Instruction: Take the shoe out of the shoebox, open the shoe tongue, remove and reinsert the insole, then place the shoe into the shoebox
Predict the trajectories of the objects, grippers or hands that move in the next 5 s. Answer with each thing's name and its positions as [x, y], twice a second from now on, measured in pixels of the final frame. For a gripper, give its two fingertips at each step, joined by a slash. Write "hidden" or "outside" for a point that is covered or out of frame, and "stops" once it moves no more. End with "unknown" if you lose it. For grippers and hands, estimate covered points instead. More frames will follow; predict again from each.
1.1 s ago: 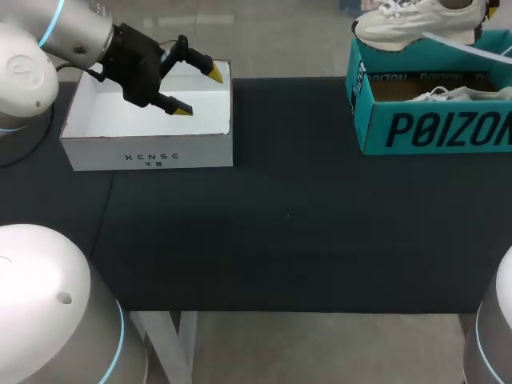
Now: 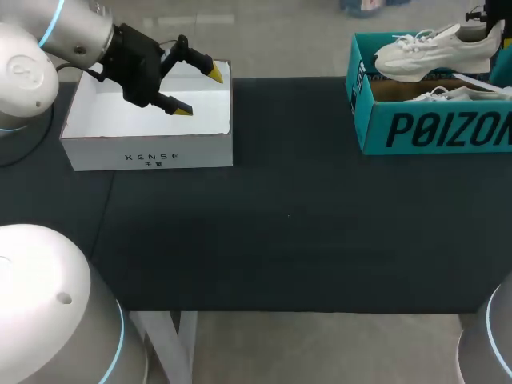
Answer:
white sneaker: [440, 54] [438, 64] [436, 75] [432, 82] stops
robot's left gripper: [220, 82]/[193, 111] [220, 82]/[193, 111] [220, 82]/[193, 111] [220, 82]/[193, 111] [220, 82]/[193, 111] [220, 82]/[193, 111] [220, 82]/[193, 111] [231, 46]/[210, 84] [214, 24]/[206, 68] [195, 32]/[203, 73] [187, 34]/[209, 70]
robot's right gripper: [496, 48]/[502, 47] [493, 59]/[499, 59] [489, 73]/[495, 72] [481, 80]/[492, 79] [461, 69]/[497, 67] [465, 56]/[502, 55] [464, 57]/[502, 56] [464, 57]/[502, 56] [464, 57]/[502, 56] [466, 54]/[503, 52] [467, 58]/[506, 54]

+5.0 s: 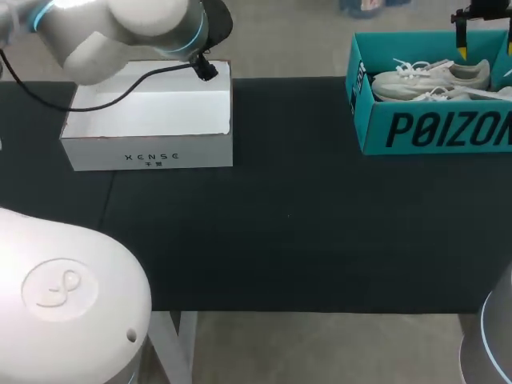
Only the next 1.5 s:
robot's left gripper: [187, 34]/[209, 70] [191, 36]/[223, 62] [183, 41]/[221, 51] [174, 68]/[213, 63]
robot's right gripper: [467, 58]/[506, 54] [466, 59]/[505, 56] [470, 58]/[509, 60] [474, 63]/[510, 69]

